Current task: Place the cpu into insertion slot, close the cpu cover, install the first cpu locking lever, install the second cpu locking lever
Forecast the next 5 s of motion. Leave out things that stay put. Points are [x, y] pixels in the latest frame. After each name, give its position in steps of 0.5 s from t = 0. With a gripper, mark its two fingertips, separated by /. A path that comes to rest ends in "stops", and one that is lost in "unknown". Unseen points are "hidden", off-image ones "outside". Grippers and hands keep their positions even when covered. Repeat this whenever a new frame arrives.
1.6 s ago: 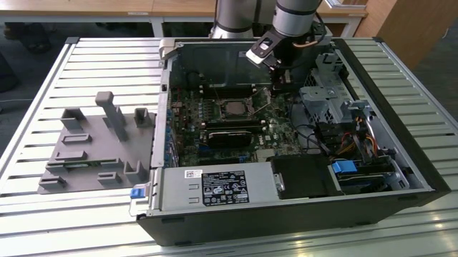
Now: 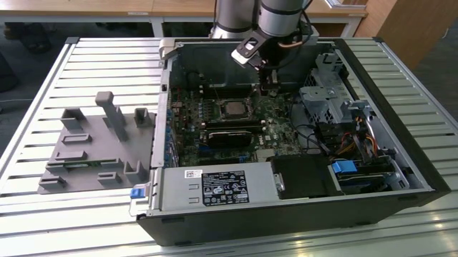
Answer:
metal CPU socket cover: [254, 99] [252, 99] [250, 99] [249, 99] [247, 99] [245, 100] [243, 101] [241, 102] [239, 104] stops
gripper: [262, 99]/[262, 99] [257, 100]/[257, 100] [254, 101]/[254, 100] [252, 101]/[252, 101] [251, 103]/[251, 103] [249, 103]/[249, 103] [245, 103]/[245, 103] [243, 104]/[243, 103] [241, 104]/[241, 104] stops

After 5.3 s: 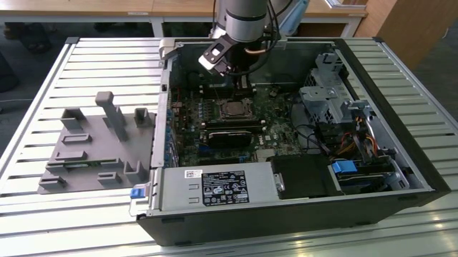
gripper: [237, 104]/[237, 104] [237, 102]/[237, 102] [238, 98]/[238, 98] [238, 92]/[238, 92] stops

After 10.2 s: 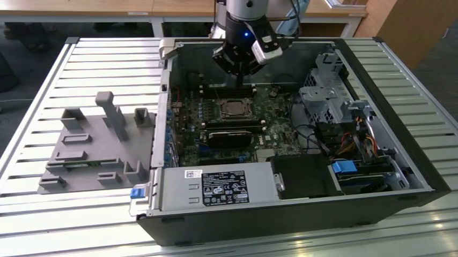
gripper: [239, 91]/[239, 91] [238, 89]/[238, 89] [235, 89]/[235, 89] [231, 89]/[231, 89] [228, 89]/[228, 89] [223, 90]/[223, 90] [220, 90]/[220, 90] [217, 91]/[217, 91] [214, 91]/[214, 91] [211, 91]/[211, 91] [209, 92]/[209, 92]

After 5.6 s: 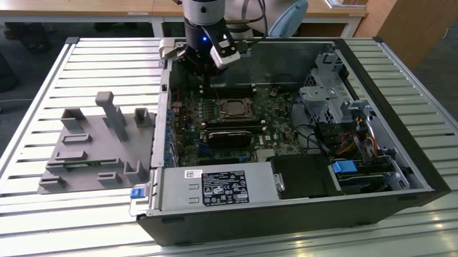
thin metal CPU locking lever: [216, 91] [216, 91] [216, 91] [216, 91] [218, 91] [222, 91] [227, 92] stops
gripper: [208, 92]/[207, 92] [207, 90]/[207, 90] [208, 90]/[207, 90] [211, 89]/[211, 89] [215, 89]/[215, 89] [218, 89]/[218, 89] [221, 89]/[221, 89] [224, 89]/[224, 89] stops

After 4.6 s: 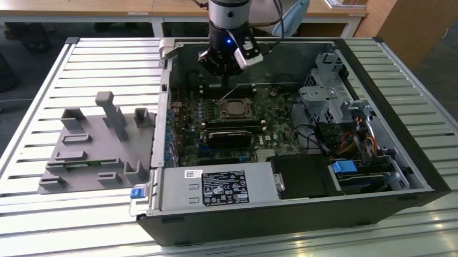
gripper: [225, 90]/[225, 90] [228, 91]/[228, 91] [230, 92]/[230, 92] [231, 92]/[231, 92] [233, 93]/[233, 93] [234, 93]/[234, 93] [235, 94]/[235, 94] [237, 95]/[237, 95] [238, 96]/[237, 96] stops

